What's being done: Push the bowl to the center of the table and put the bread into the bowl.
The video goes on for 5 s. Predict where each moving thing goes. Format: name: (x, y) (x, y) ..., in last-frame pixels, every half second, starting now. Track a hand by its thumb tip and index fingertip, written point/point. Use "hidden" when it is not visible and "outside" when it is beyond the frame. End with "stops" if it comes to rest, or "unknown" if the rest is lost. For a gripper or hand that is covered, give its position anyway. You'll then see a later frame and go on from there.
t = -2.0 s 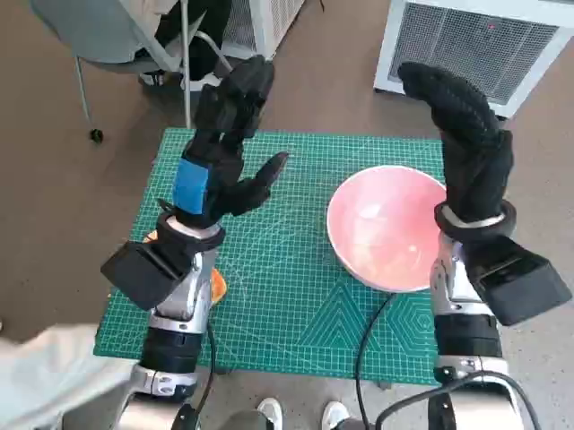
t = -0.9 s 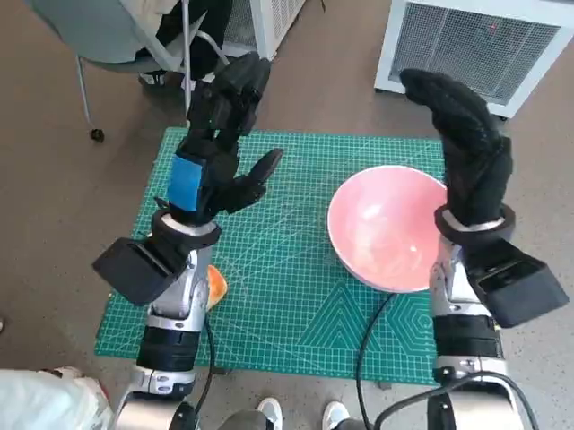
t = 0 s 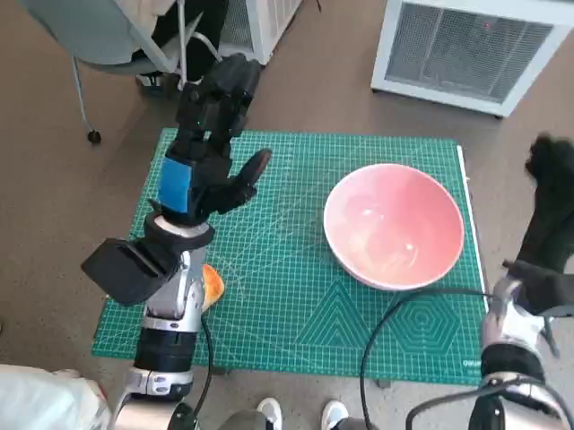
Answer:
pink bowl: (396, 228) (396, 228) (391, 224) (361, 218) (342, 216) (328, 215) stops
left robot hand: (268, 151)/(240, 56) (265, 151)/(238, 56) (265, 150)/(236, 56) (252, 159)/(222, 67) (240, 159)/(207, 66) (226, 166)/(197, 77) (198, 200)/(197, 124) (175, 239)/(197, 168) (166, 282)/(199, 217) (170, 314)/(201, 252) (182, 326)/(206, 263)
right robot hand: (572, 154)/(544, 137) (540, 196)/(502, 176) (500, 187)/(465, 176) (471, 168)/(433, 160) (447, 155)/(409, 149) (438, 138)/(401, 135) (470, 118)/(418, 100) (484, 124)/(409, 75) (482, 149)/(397, 83) (478, 152)/(393, 84) (474, 153)/(390, 84)

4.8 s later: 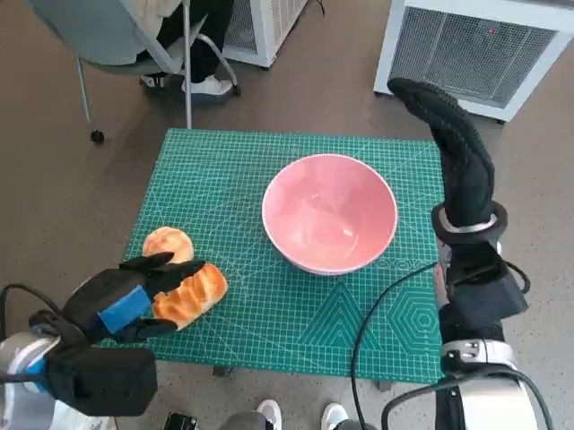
long ridged bread: (187, 298) (187, 298) (187, 298) (187, 298) (187, 298) (188, 298) (190, 299) (194, 278) (213, 208) (268, 161) (332, 159)
left robot hand: (176, 326)/(205, 263) (190, 326)/(209, 263) (201, 321)/(210, 259) (211, 317)/(212, 257) (215, 322)/(213, 262) (213, 318)/(214, 262) (213, 319)/(219, 269) (215, 298)/(225, 249) (235, 232)/(249, 178) (286, 188)/(309, 137) (339, 185)/(372, 146)
right robot hand: (474, 153)/(391, 84) (473, 153)/(388, 83) (475, 152)/(392, 83) (476, 152)/(395, 83) (474, 154)/(395, 85) (474, 156)/(395, 87) (474, 159)/(395, 89) (474, 159)/(395, 90) (475, 160)/(396, 90) (481, 161)/(401, 89) (489, 162)/(410, 90)

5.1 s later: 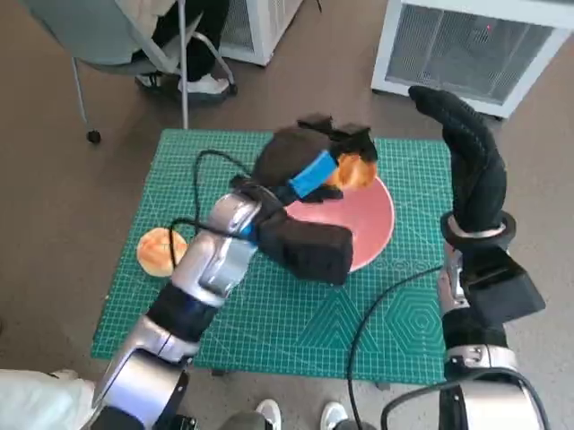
long ridged bread: (336, 168) (326, 219) (315, 224) stops
round bread bun: (166, 251) (166, 251) (166, 251) (166, 251) (166, 251) (166, 251) (166, 251) (166, 251) (166, 251) (174, 221) (219, 171)
left robot hand: (342, 194)/(374, 158) (330, 224)/(366, 195) (321, 228)/(366, 150) (230, 216)/(259, 111) (170, 232)/(187, 135) (170, 248)/(187, 163) (170, 264)/(188, 191) (170, 279)/(188, 219) (170, 276)/(190, 228) (175, 241)/(198, 199) (218, 195)/(241, 147)
right robot hand: (491, 162)/(412, 91) (495, 162)/(416, 90) (487, 162)/(409, 90) (487, 167)/(408, 95) (484, 168)/(405, 95) (483, 167)/(403, 95) (483, 166)/(400, 96) (482, 166)/(397, 96) stops

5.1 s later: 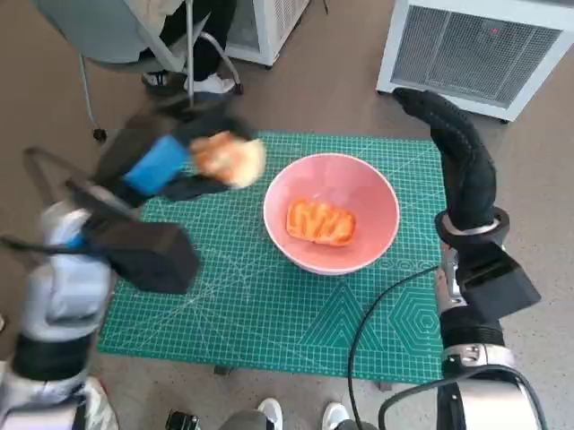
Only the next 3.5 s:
round bread bun: (230, 160) (314, 165) (331, 223) (323, 248) stops
left robot hand: (228, 185)/(252, 136) (310, 188)/(339, 147) (320, 222)/(361, 162) (328, 228)/(372, 150) (316, 172)/(316, 65) (297, 146)/(275, 27) (282, 143)/(257, 26) (280, 143)/(257, 26)
right robot hand: (480, 162)/(396, 92) (479, 160)/(393, 90) (486, 160)/(401, 89) (495, 157)/(408, 86) (512, 145)/(420, 74) (532, 126)/(427, 54) (545, 112)/(426, 37) (544, 112)/(423, 36)

